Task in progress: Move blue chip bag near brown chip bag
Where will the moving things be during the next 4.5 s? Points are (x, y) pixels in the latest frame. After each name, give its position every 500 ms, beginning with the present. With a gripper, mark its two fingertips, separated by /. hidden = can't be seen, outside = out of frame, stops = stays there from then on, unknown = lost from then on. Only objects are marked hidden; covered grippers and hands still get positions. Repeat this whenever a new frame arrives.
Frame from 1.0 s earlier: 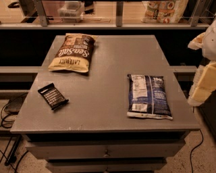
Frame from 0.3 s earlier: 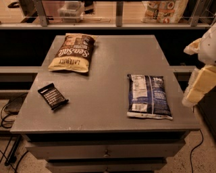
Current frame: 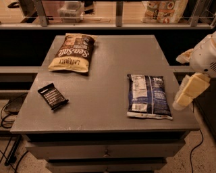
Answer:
blue chip bag: (149, 97) (149, 97) (148, 97) (148, 95) (150, 89) (149, 71) (148, 58) (131, 55) (115, 49) (111, 45)
robot gripper: (176, 106)/(177, 59) (164, 110)/(167, 70) (152, 110)/(156, 82) (151, 100)/(155, 85) (153, 88)/(156, 81) (153, 71)/(156, 63) (152, 56)/(156, 48) (135, 54)/(139, 46) (118, 48)/(122, 41) (114, 44)/(117, 38)

